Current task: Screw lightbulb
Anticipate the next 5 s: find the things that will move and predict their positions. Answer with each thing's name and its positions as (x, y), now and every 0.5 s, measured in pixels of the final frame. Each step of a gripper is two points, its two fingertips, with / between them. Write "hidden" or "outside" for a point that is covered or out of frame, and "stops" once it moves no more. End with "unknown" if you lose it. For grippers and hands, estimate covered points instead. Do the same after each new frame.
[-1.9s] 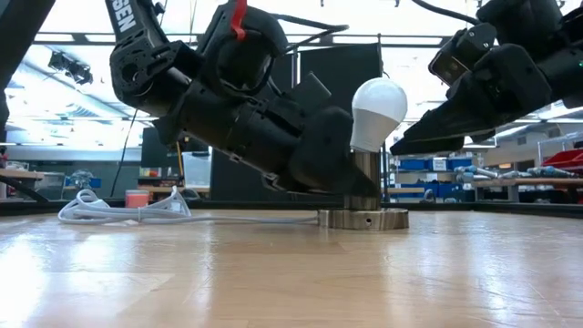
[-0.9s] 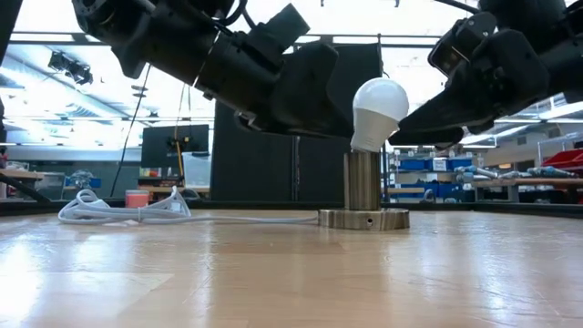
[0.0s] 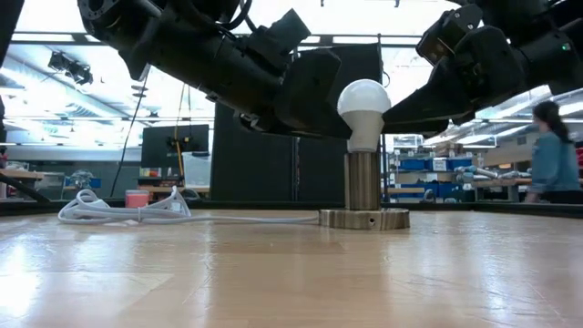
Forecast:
robot's right gripper: (385, 119)/(377, 129) (388, 128)/(379, 138) (391, 119)/(378, 131) (384, 120)/(374, 133) (377, 121)/(369, 135) (376, 121)/(369, 136) (377, 120)/(369, 135) (376, 122)/(369, 136) stops

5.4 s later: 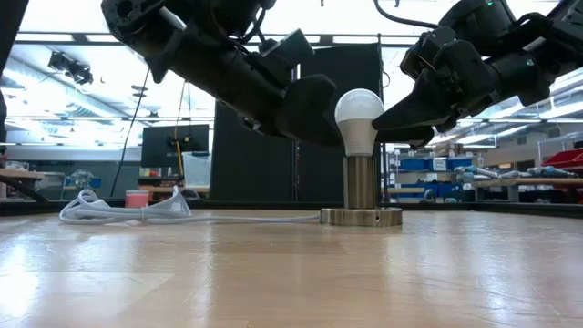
robot's left gripper: (320, 135)/(342, 138) (329, 131)/(350, 131) (323, 140)/(343, 142) (322, 140)/(343, 141) (329, 141)/(349, 141) (328, 136)/(349, 136) (326, 136)/(346, 137) (325, 137)/(345, 139) (324, 142)/(344, 144) (318, 147)/(338, 149) (329, 154)/(349, 150)
robot's right gripper: (374, 126)/(368, 138) (375, 126)/(368, 138) (376, 126)/(369, 139) (375, 135)/(372, 147) (374, 135)/(371, 145) (374, 131)/(369, 142) (376, 131)/(371, 144) (381, 131)/(374, 143) (382, 134)/(375, 146) (390, 153)/(384, 162) (385, 152)/(376, 163)

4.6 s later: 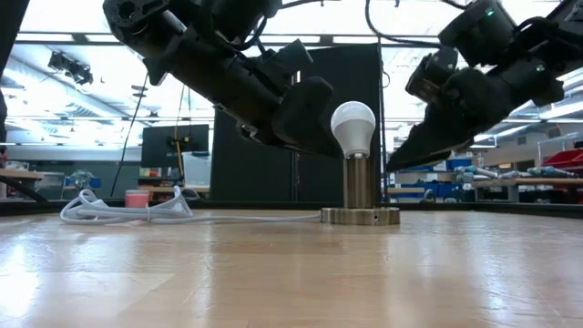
robot's left gripper: (318, 148)/(339, 149) (334, 150)/(353, 146) (340, 142)/(358, 137) (341, 141)/(360, 135) (339, 139)/(357, 137) (339, 142)/(357, 139) (345, 138)/(360, 137) (345, 140)/(358, 141) (351, 139)/(359, 138) (347, 147)/(354, 146) (344, 149)/(352, 149)
robot's right gripper: (392, 160)/(386, 168) (380, 141)/(372, 154) (381, 130)/(370, 144) (383, 129)/(370, 143) (383, 129)/(371, 143) (384, 128)/(372, 142) (381, 128)/(372, 144) (376, 127)/(370, 144) (376, 126)/(370, 144) (381, 126)/(373, 144) (377, 129)/(371, 146)

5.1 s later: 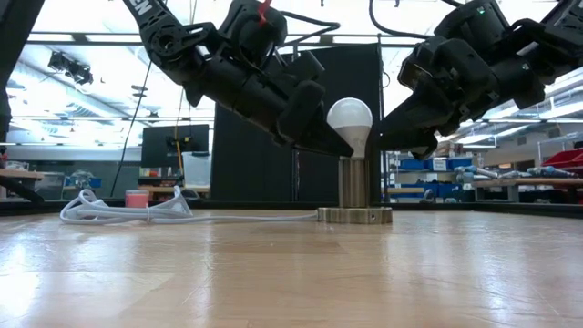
robot's left gripper: (344, 150)/(352, 149) (343, 150)/(353, 148) (343, 151)/(352, 148) (343, 151)/(353, 148) (343, 153)/(352, 150) (339, 153)/(348, 152) (320, 157)/(327, 157) (323, 140)/(334, 138) (316, 138)/(327, 137) (324, 132)/(333, 130) (322, 131)/(332, 129)
robot's right gripper: (377, 129)/(371, 146) (376, 127)/(371, 145) (380, 144)/(380, 157) (370, 134)/(372, 146) (373, 138)/(375, 149) (375, 138)/(376, 150) (380, 144)/(380, 156) (376, 123)/(372, 134) stops

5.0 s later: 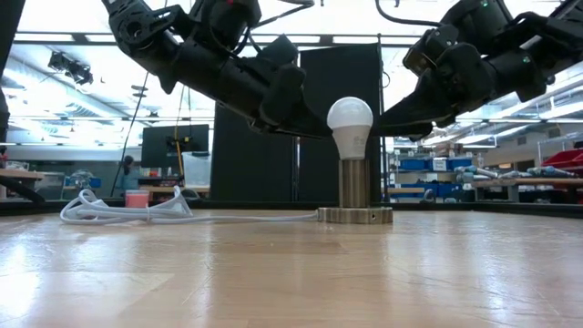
robot's left gripper: (322, 131)/(332, 129) (324, 127)/(334, 124) (325, 135)/(336, 133) (325, 135)/(335, 133) (324, 135)/(335, 132) (325, 135)/(335, 133) (327, 139)/(337, 134) (329, 132)/(340, 126) (328, 135)/(339, 129) (333, 133)/(343, 126) (323, 152)/(334, 145)
robot's right gripper: (378, 122)/(370, 132) (378, 121)/(370, 132) (379, 134)/(372, 145) (376, 142)/(369, 152) (375, 130)/(367, 142) (386, 147)/(377, 158) (378, 157)/(373, 165) (364, 129)/(356, 141) (368, 142)/(361, 149) (374, 149)/(365, 152) (378, 156)/(369, 159)

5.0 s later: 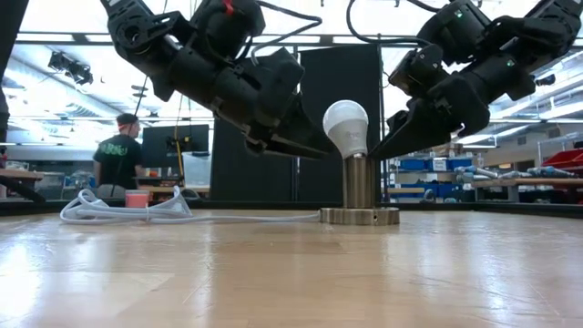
white light bulb: (348, 133) (349, 131) (350, 129) (354, 130) (352, 130) (356, 130) stops
robot's left gripper: (323, 152)/(334, 145) (326, 141)/(337, 134) (332, 134)/(342, 127) (335, 130)/(344, 123) (332, 139)/(340, 133) (336, 129)/(344, 122) (335, 129)/(344, 122) (336, 129)/(345, 121) (336, 129)/(345, 121) (323, 155)/(332, 149) (338, 176)/(350, 174)
robot's right gripper: (378, 156)/(369, 159) (378, 138)/(368, 148) (375, 128)/(363, 139) (382, 136)/(369, 145) (384, 143)/(372, 151) (383, 138)/(371, 147) (381, 134)/(371, 143) (384, 133)/(372, 142) (386, 139)/(375, 147) (387, 141)/(376, 148) (390, 144)/(378, 151)

